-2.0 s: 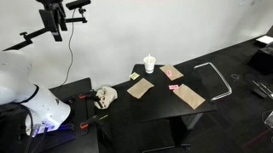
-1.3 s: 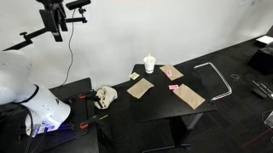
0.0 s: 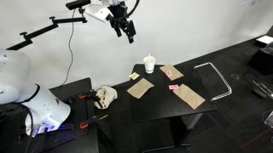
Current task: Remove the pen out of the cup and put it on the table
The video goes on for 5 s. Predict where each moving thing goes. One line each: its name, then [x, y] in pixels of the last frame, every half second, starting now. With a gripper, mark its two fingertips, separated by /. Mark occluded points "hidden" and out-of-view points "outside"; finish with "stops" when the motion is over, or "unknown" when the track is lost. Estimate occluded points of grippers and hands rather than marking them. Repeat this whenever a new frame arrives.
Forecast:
gripper: [132, 42]/[121, 36] [138, 44]/[126, 40] [139, 46]/[126, 42] [139, 45]/[127, 42] [144, 46]/[131, 44] [148, 50]/[135, 49] [148, 52]/[139, 51] [148, 53]/[142, 53] [150, 56]/[146, 55] [152, 56]/[148, 56] [152, 57]/[148, 57]

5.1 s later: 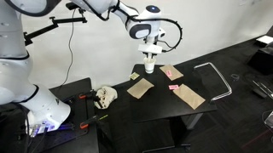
white pen with blue cap: [149, 62] [149, 62] [149, 62] [149, 62] [149, 62] [149, 54] [149, 47] [152, 42] [156, 57] [154, 67] [155, 69]
gripper: [152, 58]/[148, 57] [152, 59]/[148, 59] [152, 60]/[148, 60] [152, 61]/[148, 60] [151, 60]/[149, 60] [152, 55]/[150, 55] [150, 44]/[148, 44] [154, 37]/[152, 37] [158, 52]/[156, 52] [156, 63]/[154, 63] [157, 64]/[155, 64]

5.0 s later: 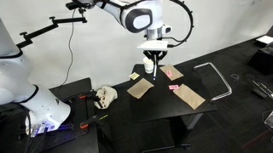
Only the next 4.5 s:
white pen with blue cap: [155, 69] [158, 73] [161, 77] [159, 80] [156, 83] [157, 85] [159, 85] stops
gripper: [157, 64]/[155, 64] [163, 71]/[161, 71] [162, 73]/[160, 73] [158, 76]/[156, 76] [154, 79]/[153, 79] [156, 79]/[155, 79] [160, 78]/[158, 79] [165, 76]/[157, 78] [172, 65]/[159, 68] [178, 48]/[163, 53]

